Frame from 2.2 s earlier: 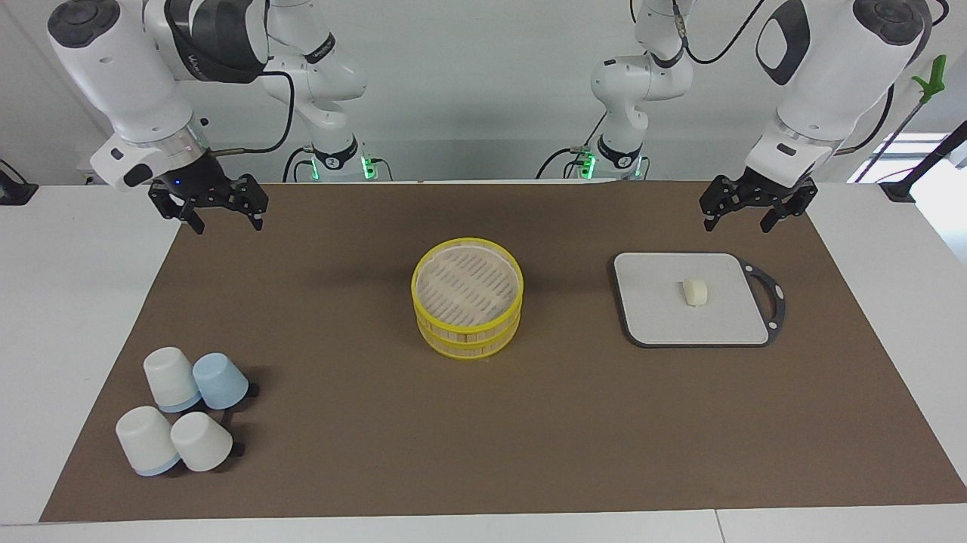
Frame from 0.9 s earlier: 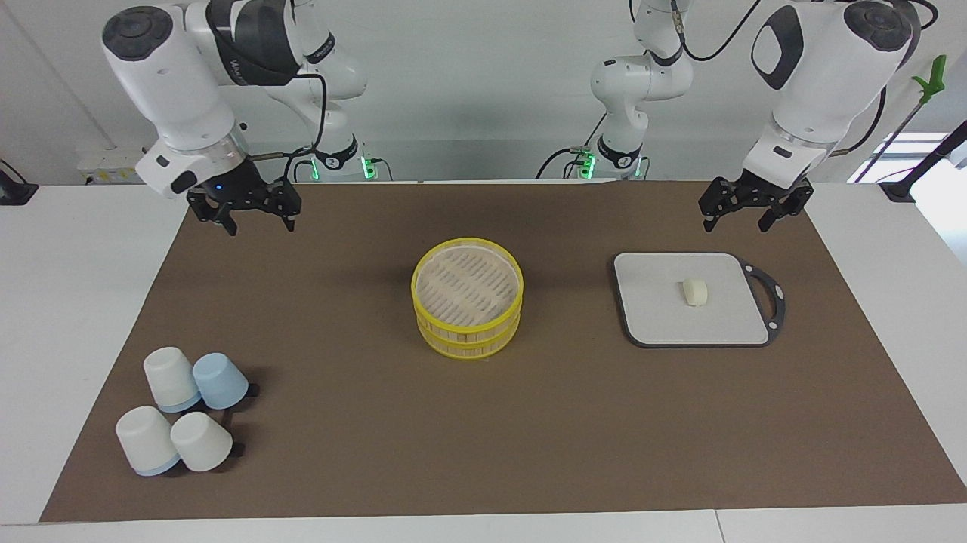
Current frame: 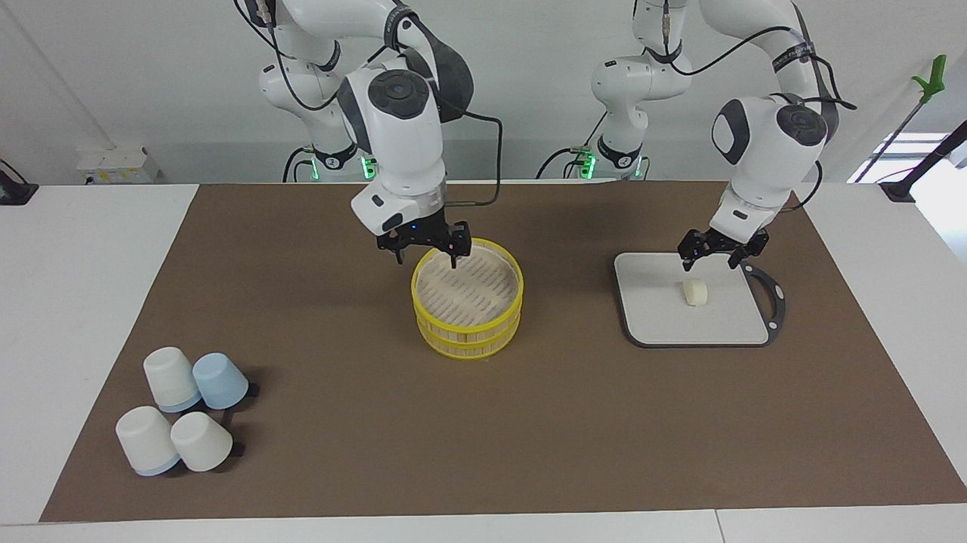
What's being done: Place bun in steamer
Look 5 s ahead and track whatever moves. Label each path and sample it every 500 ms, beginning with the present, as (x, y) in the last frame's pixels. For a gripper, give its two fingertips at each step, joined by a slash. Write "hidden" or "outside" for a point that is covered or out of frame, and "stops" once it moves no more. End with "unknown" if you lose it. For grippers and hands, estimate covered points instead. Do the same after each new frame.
yellow-rimmed bamboo steamer lid: (467, 288) (467, 288) (467, 288) (467, 288) (467, 288) (465, 287) (447, 282) (389, 292) (319, 314) (272, 330) (258, 333)
small white bun: (695, 291) (695, 291) (695, 291) (695, 291) (696, 292) (700, 295) (699, 291) (651, 283) (575, 274) (514, 277) (483, 289)
robot's left gripper: (689, 269)/(731, 266) (681, 285)/(721, 283) (688, 289)/(727, 286) (681, 291)/(719, 289) (679, 294)/(711, 292) (689, 296)/(703, 295) (690, 294)/(704, 293) (640, 286)/(655, 282) (561, 281)/(575, 276) (499, 275)/(514, 271) (469, 293)/(484, 289)
robot's right gripper: (403, 262)/(452, 266) (464, 274)/(510, 276) (488, 270)/(533, 268) (494, 272)/(538, 271) (500, 275)/(540, 274) (512, 279)/(519, 279) (499, 278)/(503, 278) (451, 280)/(456, 279) (384, 297)/(390, 297) (332, 310)/(338, 309) (325, 310)/(331, 309)

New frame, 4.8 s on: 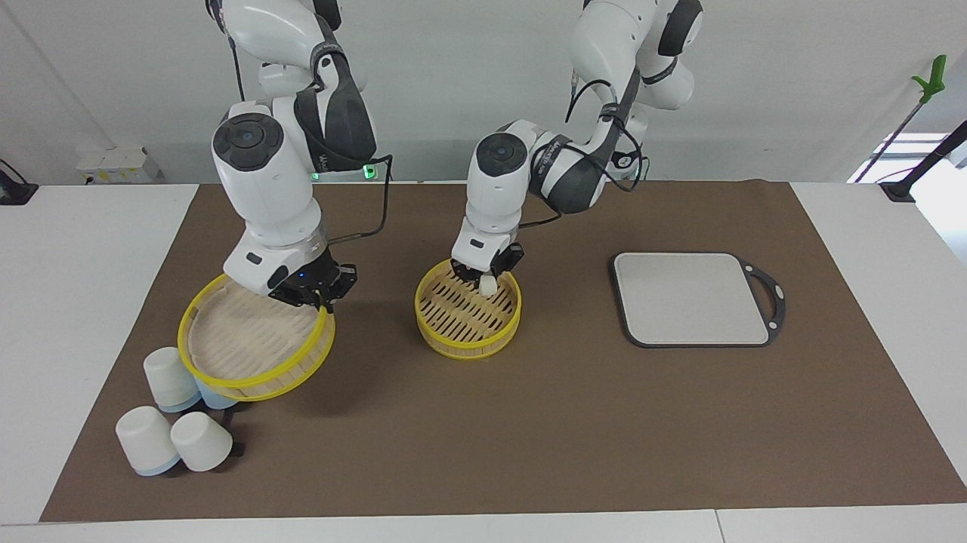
yellow-rimmed bamboo steamer lid: (257, 335) (258, 332) (254, 332) (254, 333) (260, 333) (295, 325) (367, 295) (418, 287) (447, 291) (463, 290) (468, 290)
small white bun: (488, 284) (477, 294) (473, 298) (471, 299) (471, 299) (471, 299) (471, 299) hidden hidden hidden hidden
robot's left gripper: (476, 287)/(491, 282) (465, 298)/(480, 294) (460, 301)/(475, 297) (459, 303)/(478, 299) (453, 302)/(492, 291) (523, 290)/(564, 273) (632, 277)/(675, 263) (687, 220)/(735, 212) (695, 208)/(743, 203) (702, 206)/(750, 202) (702, 206)/(751, 203)
robot's right gripper: (323, 311)/(328, 310) (322, 309)/(328, 308) (317, 310)/(323, 309) (319, 312)/(325, 311) (321, 311)/(327, 310) (358, 308)/(364, 307) (437, 283)/(442, 283) (478, 293)/(482, 294) (501, 296)/(506, 297) (518, 296)/(522, 297) (520, 299)/(525, 300)

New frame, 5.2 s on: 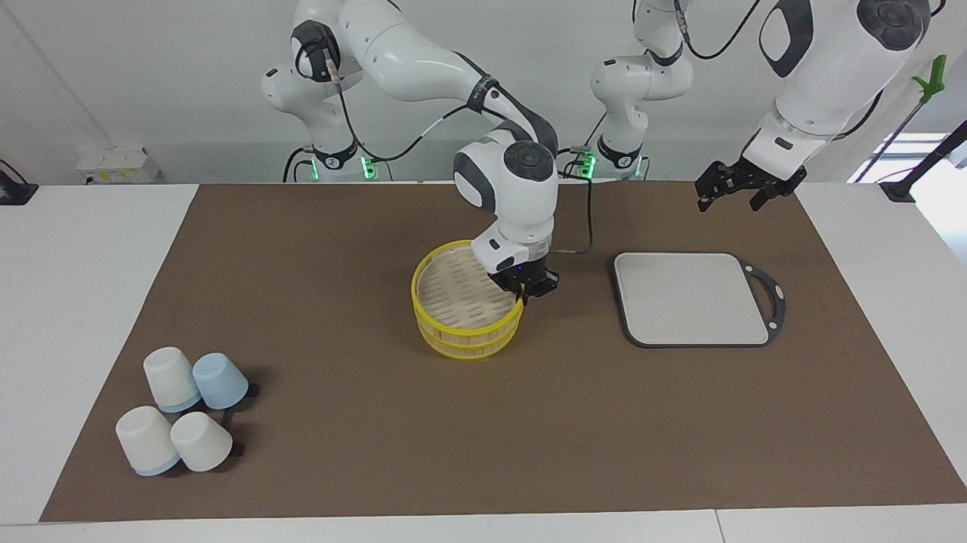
robot's right gripper: (519, 303)/(524, 304) (519, 304)/(523, 305) (521, 300)/(525, 301) (518, 300)/(523, 301) (513, 299)/(525, 301) (494, 292)/(538, 299) (401, 275)/(452, 270) (277, 264)/(333, 255) (226, 255)/(280, 250) (201, 255)/(256, 250) (200, 256)/(254, 252)

